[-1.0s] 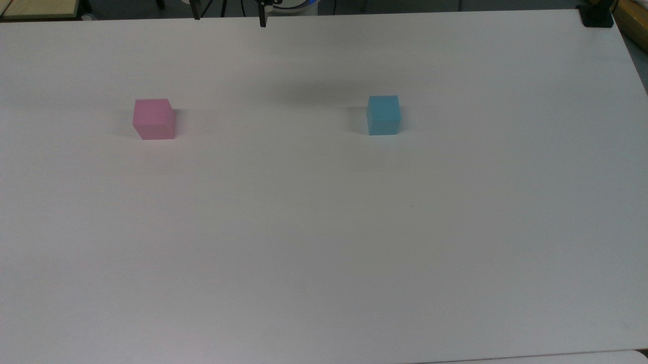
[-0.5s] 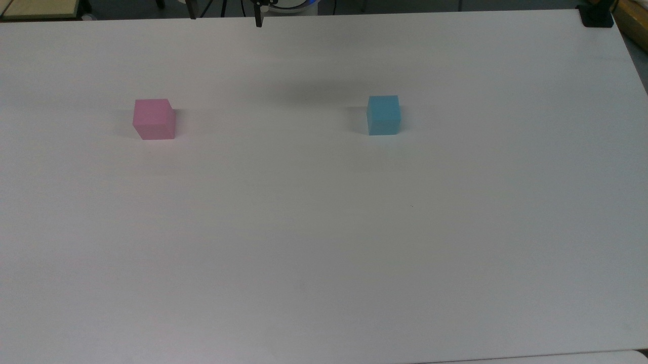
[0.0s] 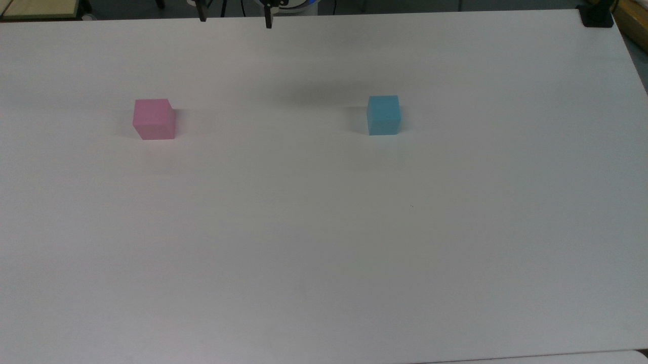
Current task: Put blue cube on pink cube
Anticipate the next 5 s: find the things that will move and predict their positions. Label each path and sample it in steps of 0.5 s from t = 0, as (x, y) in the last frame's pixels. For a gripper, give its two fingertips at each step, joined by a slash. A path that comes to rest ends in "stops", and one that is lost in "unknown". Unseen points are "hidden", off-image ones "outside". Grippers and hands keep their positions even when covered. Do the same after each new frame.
blue cube: (384, 115) (384, 115) (384, 115) (384, 115) (384, 115) (384, 115) (383, 115) (382, 102) (376, 37) (315, 23) (189, 23)
gripper: (209, 20)/(269, 26) (306, 8)/(364, 12) outside (378, 56)/(426, 54) (371, 99)/(413, 99) (365, 111)/(406, 111) (369, 122)/(397, 122) (370, 116)/(396, 116) (362, 34)/(395, 35) (300, 30)/(336, 31) (155, 22)/(192, 23)

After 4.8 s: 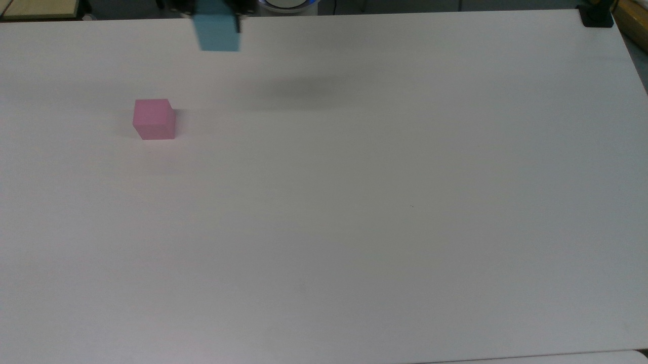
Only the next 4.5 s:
blue cube: (216, 24) (138, 21) (116, 41) (125, 82) (135, 96) (139, 100) stops
gripper: (196, 28)/(233, 29) (122, 26)/(160, 28) (100, 43)/(136, 46) (109, 85)/(141, 87) (122, 101)/(152, 102) (126, 103)/(156, 103) (120, 103)/(163, 104) (100, 76)/(150, 77) (157, 56)/(213, 61) (201, 41)/(259, 47)

